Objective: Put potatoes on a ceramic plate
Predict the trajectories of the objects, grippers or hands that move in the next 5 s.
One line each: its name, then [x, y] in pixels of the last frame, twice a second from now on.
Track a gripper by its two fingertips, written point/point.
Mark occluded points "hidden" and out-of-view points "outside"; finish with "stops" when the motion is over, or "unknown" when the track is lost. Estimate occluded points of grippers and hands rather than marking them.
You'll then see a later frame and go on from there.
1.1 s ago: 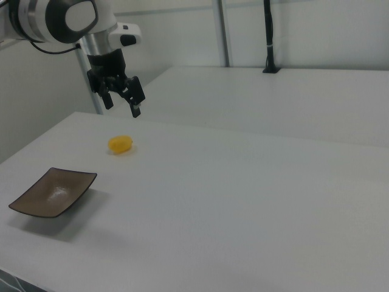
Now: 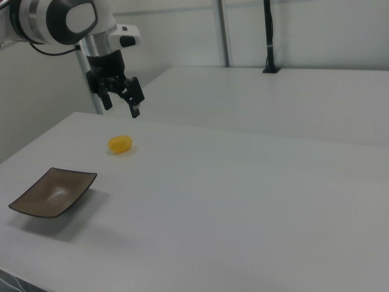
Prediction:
yellow potato: [120, 144] [120, 144] [120, 144] [120, 144] [120, 144] [120, 144] [120, 144] [121, 142] [122, 127] [123, 113] [118, 103]
gripper: [136, 116]/[111, 109] [123, 111]/[99, 106] [104, 100]/[85, 92] [107, 111]/[95, 99] [113, 123]/[102, 111] [123, 136]/[109, 125] [127, 144]/[113, 135] [128, 148]/[113, 139] [127, 148]/[117, 142] [128, 127]/[118, 121] [125, 104]/[116, 98]

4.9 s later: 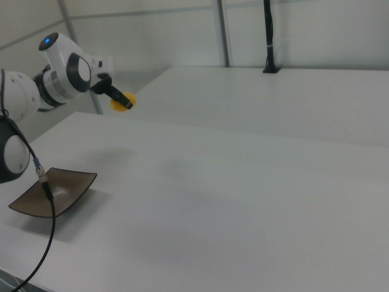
yellow potato: [123, 102] [99, 108] [70, 134] [61, 154] [58, 171] [55, 189] [53, 192] stops
gripper: [130, 107]/[121, 101] [108, 112]/[95, 107] [81, 139]/[64, 135] [54, 173]/[37, 169] [60, 188]/[45, 185] [65, 195]/[50, 191] [72, 178]/[52, 172] [95, 135]/[77, 127] [132, 125]/[110, 117] [138, 125]/[112, 122] [136, 126]/[109, 122]

